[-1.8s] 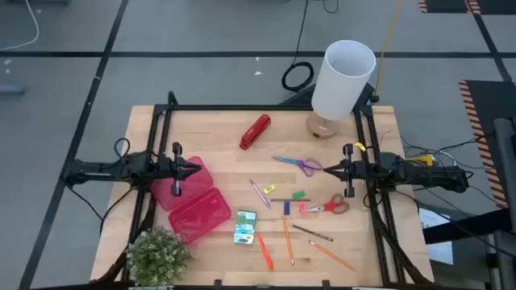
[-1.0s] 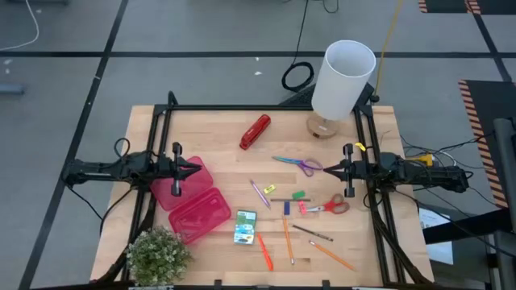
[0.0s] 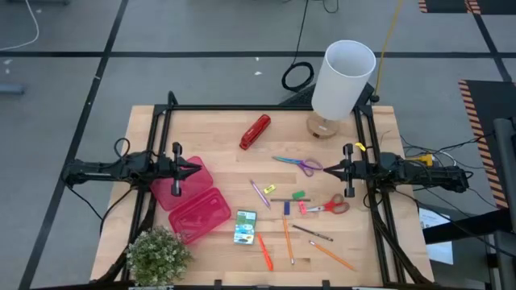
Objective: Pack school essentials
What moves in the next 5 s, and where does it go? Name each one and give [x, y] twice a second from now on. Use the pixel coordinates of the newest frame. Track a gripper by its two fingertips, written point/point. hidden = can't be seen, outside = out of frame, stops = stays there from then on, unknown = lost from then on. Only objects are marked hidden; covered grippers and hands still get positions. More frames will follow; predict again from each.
robot's right gripper: [323, 171]/[323, 171] [323, 171]/[323, 171] [323, 171]/[323, 171] [323, 171]/[323, 171] [323, 171]/[323, 171] [324, 168]/[324, 168] [323, 161]/[323, 161] [302, 157]/[302, 157] [284, 176]/[284, 175] [267, 197]/[269, 191] [265, 204]/[267, 198]

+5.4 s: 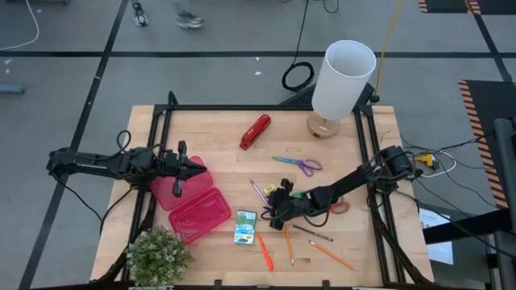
lilac pen: [260, 194] [260, 193] [259, 192] [256, 192] [252, 192] [235, 194] [212, 201] [203, 208] [206, 210] [210, 212] [211, 211]
robot's right gripper: [263, 206]/[266, 197] [264, 202]/[267, 194] [264, 200]/[267, 195] [266, 198]/[266, 196] [263, 196]/[264, 195] [243, 195]/[243, 193] [223, 201]/[223, 200] [212, 207]/[212, 205] [217, 208]/[217, 207] [218, 211]/[218, 205] [224, 210]/[223, 203]

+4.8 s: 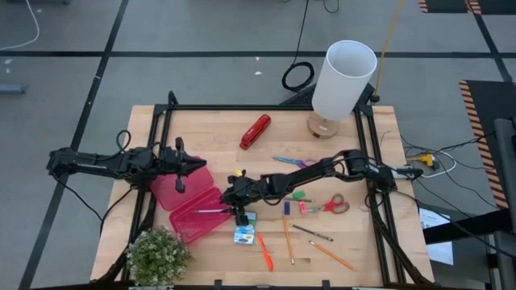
gray pencil: [290, 200] [290, 200] hidden [290, 200] [290, 200] [290, 200] [289, 199] [285, 204] [253, 202] [216, 209] [200, 213]
robot's right gripper: [221, 211]/[220, 203] [225, 209]/[225, 204] [240, 211]/[239, 202] [289, 206]/[290, 197] [308, 201]/[309, 195] [310, 201]/[310, 195] [309, 201]/[309, 200] [303, 204]/[302, 203] [275, 198]/[275, 197] [234, 204]/[234, 204] [218, 207]/[218, 207]

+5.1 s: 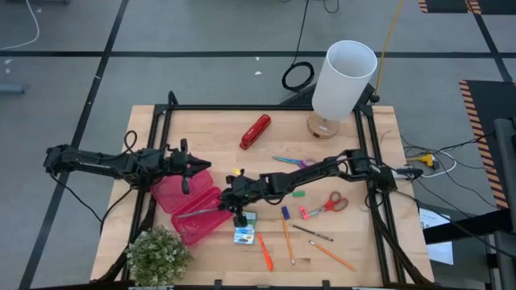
black pencil: [313, 233] [313, 233] [313, 233] [313, 233] [313, 233] [313, 233] [313, 233] [313, 233] [312, 234] [311, 234] [300, 224]
robot's right gripper: [218, 208]/[218, 207] [219, 209]/[219, 208] [223, 210]/[222, 206] [237, 214]/[236, 207] [284, 222]/[284, 215] [311, 233]/[311, 226] [321, 241]/[320, 234] [322, 240]/[322, 234] [323, 237]/[323, 236] [322, 237]/[322, 236] [306, 229]/[306, 228]

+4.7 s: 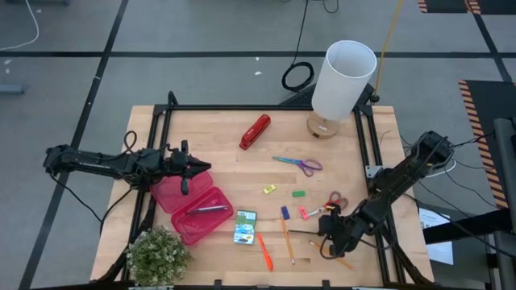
black pencil: [309, 233] [292, 216] [281, 203] [277, 198] [275, 196] [271, 193] [269, 192] [258, 189] [233, 196] [207, 211] [205, 213]
robot's left gripper: [211, 165]/[211, 167] [212, 165]/[212, 168] [234, 173]/[234, 183] [260, 189]/[259, 200] [265, 186]/[264, 201] [263, 183]/[262, 196] [261, 187]/[260, 193] [253, 188]/[253, 190] [220, 201]/[220, 201] [200, 213]/[201, 214] [193, 215]/[193, 216]
robot's right gripper: [319, 235]/[318, 234] [297, 220]/[297, 219] [287, 203]/[287, 203] [286, 200]/[286, 199] [284, 196]/[284, 196] [281, 195]/[281, 194] [279, 195]/[279, 194] [280, 194]/[280, 188] [290, 192]/[290, 180] stops

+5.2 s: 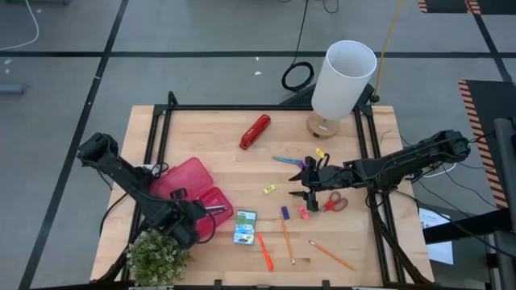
robot's left gripper: [193, 213]/[195, 218] [199, 199]/[201, 206] [228, 177]/[228, 184] [236, 171]/[236, 178] [236, 189]/[235, 196] [234, 194]/[233, 201] [233, 195]/[232, 203] [234, 196]/[234, 203] [233, 202]/[231, 210] [227, 193]/[227, 201] [202, 187]/[200, 195]
robot's right gripper: [289, 192]/[289, 180] [288, 196]/[288, 184] [291, 211]/[291, 200] [291, 229]/[293, 217] [283, 248]/[285, 236] [285, 245]/[288, 234] stops

